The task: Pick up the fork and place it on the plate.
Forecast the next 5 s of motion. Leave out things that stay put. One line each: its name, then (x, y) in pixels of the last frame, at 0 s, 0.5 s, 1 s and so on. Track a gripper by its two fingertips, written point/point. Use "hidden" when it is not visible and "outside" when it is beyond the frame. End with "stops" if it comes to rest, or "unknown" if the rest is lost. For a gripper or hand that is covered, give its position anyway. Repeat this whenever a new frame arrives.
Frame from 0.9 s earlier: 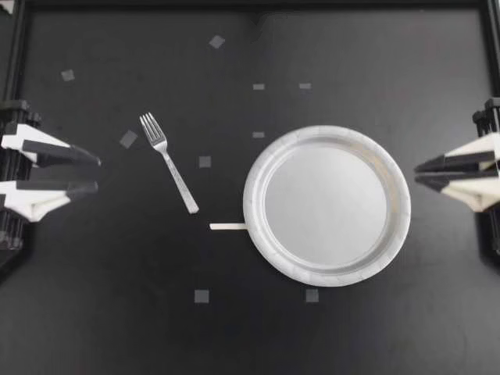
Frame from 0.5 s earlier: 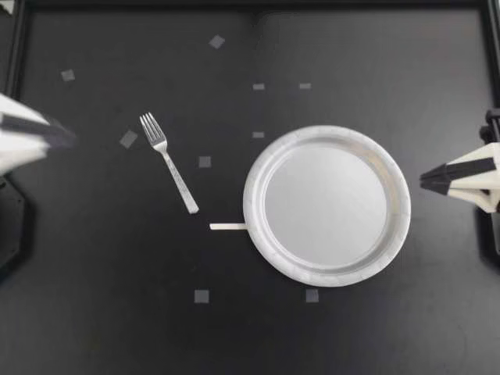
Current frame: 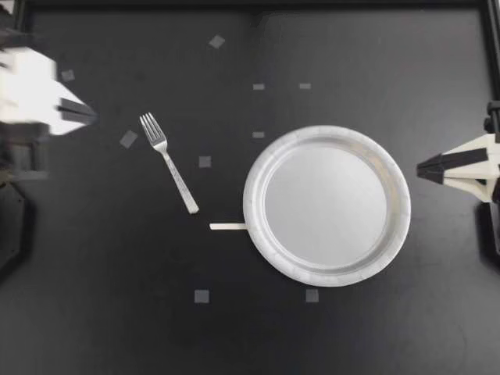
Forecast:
silver fork: (169, 162) (169, 162) (169, 162) (169, 162) (169, 162) (169, 162) (170, 161) (182, 133) (229, 151) (276, 170) (313, 186)
robot's left gripper: (91, 116)/(91, 116) (157, 115)/(138, 166) (167, 147)/(148, 186) (174, 143)/(156, 181) (173, 143)/(156, 180) (171, 141)/(159, 170) (171, 148)/(164, 163) (177, 134)/(177, 135) (237, 122)/(237, 123) (260, 153)/(260, 153) (319, 208)/(319, 208)
robot's right gripper: (427, 163)/(427, 163) (426, 165)/(426, 165) (423, 164)/(423, 164) (421, 169)/(421, 169) (421, 170)/(421, 170) (421, 171)/(421, 171) (422, 174)/(422, 174) (422, 172)/(422, 172) (422, 166)/(421, 149) (396, 143)/(406, 86) (371, 121)/(377, 94)

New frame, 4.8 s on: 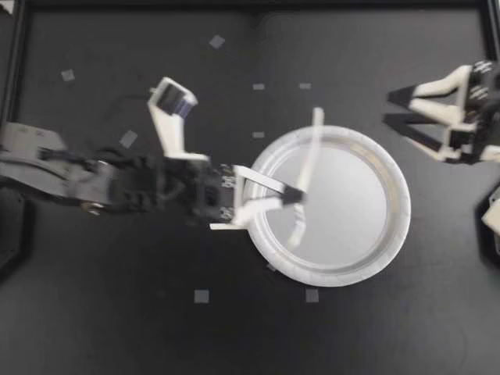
silver fork: (305, 181) (326, 192) (338, 198) (343, 200) (346, 200) (355, 197) (382, 203) (403, 215) (384, 213) (376, 211) (376, 211)
round silver paper plate: (327, 205) (327, 205) (327, 205) (327, 205) (327, 205) (327, 205) (327, 205) (327, 205) (318, 205) (316, 210) (316, 211)
robot's left gripper: (289, 191)/(289, 191) (322, 207)/(323, 207) (335, 199)/(335, 198) (342, 199)/(343, 199) (342, 205)/(343, 205) (315, 179)/(328, 205) (272, 131)/(282, 195) (309, 220)/(296, 300) (297, 259)/(274, 340) (291, 258)/(267, 340) (286, 247)/(264, 330)
robot's right gripper: (391, 116)/(397, 85) (366, 123)/(374, 96) (364, 142)/(371, 118) (365, 135)/(366, 128) (367, 135)/(367, 132) (368, 147)/(368, 142) (431, 174)/(429, 168) (446, 201)/(444, 196) (429, 201)/(428, 196) (427, 216)/(418, 172) (392, 176)/(387, 125)

